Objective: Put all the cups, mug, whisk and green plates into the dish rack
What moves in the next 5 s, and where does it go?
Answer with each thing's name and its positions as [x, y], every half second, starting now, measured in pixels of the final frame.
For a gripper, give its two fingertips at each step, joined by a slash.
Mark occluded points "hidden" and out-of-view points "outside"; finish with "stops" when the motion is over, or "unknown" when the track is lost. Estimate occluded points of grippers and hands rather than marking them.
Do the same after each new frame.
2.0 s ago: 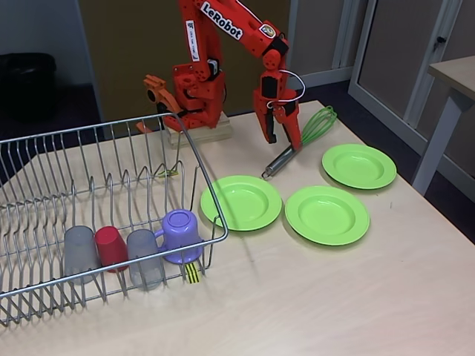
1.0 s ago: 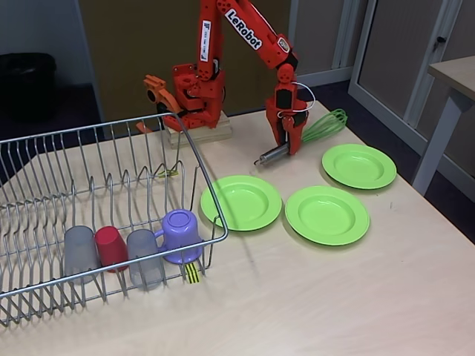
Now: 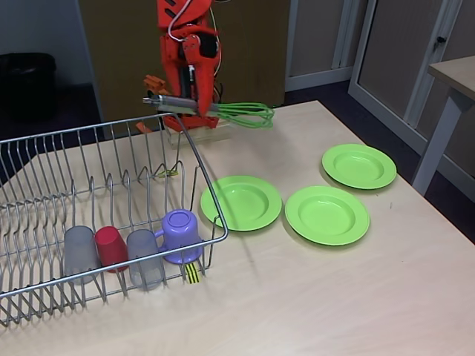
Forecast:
green whisk with metal handle: [214, 111] [136, 136] [94, 172] [103, 204] [110, 223] [113, 230] stops
translucent grey cup: [82, 254] [82, 254] [82, 254] [82, 255] [82, 265] [83, 271] stops
gripper: [181, 119]/[185, 118] [72, 111]/[73, 112] [55, 181]/[55, 183] [67, 218]/[67, 221] [82, 235]/[86, 249] [69, 218]/[72, 238] [104, 182]/[112, 198] [229, 149]/[236, 161] [245, 153]/[243, 172] [245, 166]/[240, 185] [244, 182]/[241, 200]

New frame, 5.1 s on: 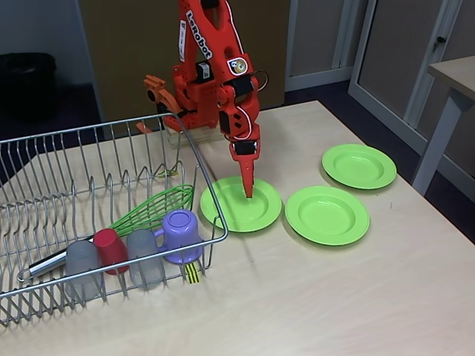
green plate: [241, 204] [237, 214] [263, 187] [271, 159] [280, 130] [218, 138] [152, 151] [86, 165] [83, 193] [87, 192] [91, 187]
gripper: [243, 186]/[240, 202] [243, 194]/[242, 197] [264, 157]/[264, 157] [271, 135]/[271, 135] [275, 96]/[275, 96] [173, 97]/[173, 97] [108, 117]/[108, 117] [91, 133]/[91, 133] [85, 165]/[85, 165] [113, 170]/[97, 181] [126, 162]/[113, 171]

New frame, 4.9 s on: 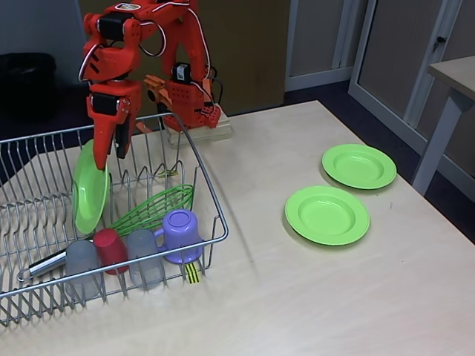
green plate: [327, 215] [327, 215] [327, 215] [327, 215] [327, 215] [327, 215] [327, 215] [327, 215] [329, 217] [328, 220] [316, 215]
gripper: [126, 162]/[112, 172] [112, 166]/[104, 171] [87, 173]/[83, 176] [88, 176]/[70, 194] [108, 166]/[98, 183] [230, 164]/[231, 176] [293, 169]/[304, 178] [307, 180]/[321, 193] [308, 192]/[318, 205] [305, 207]/[306, 210] [308, 194]/[309, 195]

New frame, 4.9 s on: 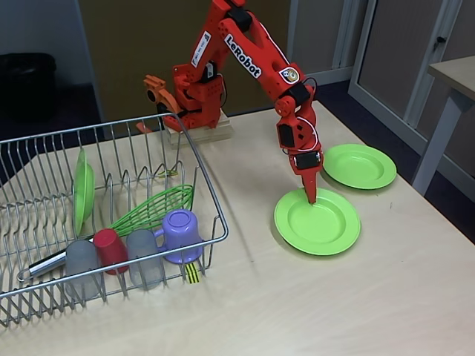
green plate: [317, 221] [314, 191] [306, 159] [249, 145] [155, 155] [127, 165] [115, 178] [107, 186] stops
gripper: [308, 200]/[309, 202] [314, 161]/[314, 161] [315, 125]/[315, 125] [236, 105]/[236, 105] [157, 127]/[157, 127] [126, 137]/[126, 137] [112, 148]/[112, 148] [106, 150]/[106, 150] [113, 161]/[110, 162] [129, 160]/[115, 168] [137, 150]/[124, 158]

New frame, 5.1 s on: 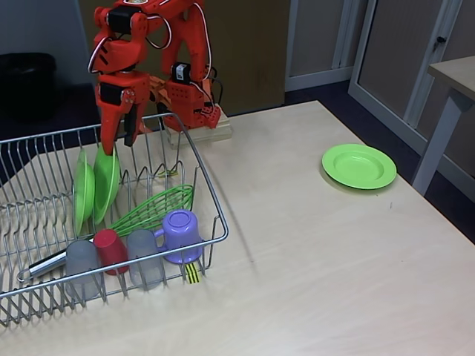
green plate: [359, 166] [359, 166] [359, 166] [359, 166] [359, 166] [359, 166] [359, 166] [359, 166] [361, 166] [366, 165] [371, 164]
gripper: [136, 150]/[123, 158] [124, 159]/[110, 170] [97, 162]/[75, 175] [142, 157]/[127, 168] [240, 153]/[244, 165] [321, 152]/[322, 164] [352, 155]/[341, 174] [354, 168]/[336, 188] [348, 189]/[342, 195] [346, 191]/[337, 203] [338, 190]/[331, 202]

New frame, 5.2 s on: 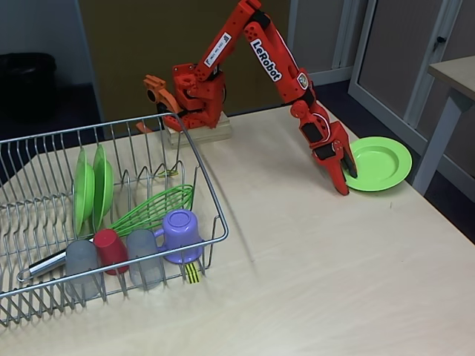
green plate: [373, 164] [364, 164] [355, 165] [346, 165] [347, 166] [341, 167] [302, 165] [288, 148] [237, 123] [182, 131] [145, 161]
gripper: [340, 186]/[333, 199] [337, 176]/[333, 192] [346, 168]/[343, 183] [345, 175]/[337, 193] [336, 187]/[331, 198] [325, 188]/[324, 191] [305, 153]/[305, 153] [296, 128]/[296, 128] [245, 83]/[245, 83] [155, 114]/[155, 114] [137, 142]/[137, 142]

